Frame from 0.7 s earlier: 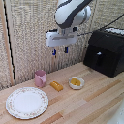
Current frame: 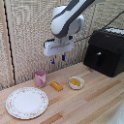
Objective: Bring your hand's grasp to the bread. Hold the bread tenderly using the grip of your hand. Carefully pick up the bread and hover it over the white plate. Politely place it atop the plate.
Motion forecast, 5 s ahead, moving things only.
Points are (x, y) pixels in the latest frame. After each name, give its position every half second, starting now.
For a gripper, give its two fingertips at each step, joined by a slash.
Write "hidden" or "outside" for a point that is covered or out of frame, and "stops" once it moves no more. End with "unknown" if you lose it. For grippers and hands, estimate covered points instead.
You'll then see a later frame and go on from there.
golden bread loaf: (57, 86) (57, 86) (57, 86) (57, 86) (57, 86) (57, 86) (57, 78) (54, 66) (47, 68) (39, 81) (30, 95)
gripper: (64, 60)/(54, 62) (62, 69)/(53, 72) (62, 75)/(53, 79) (62, 81)/(53, 84) (63, 86)/(54, 89) (61, 86)/(55, 89) (61, 78)/(55, 80) (61, 64)/(55, 66) (50, 65)/(44, 67) (36, 79)/(28, 82) (29, 96)/(21, 100)

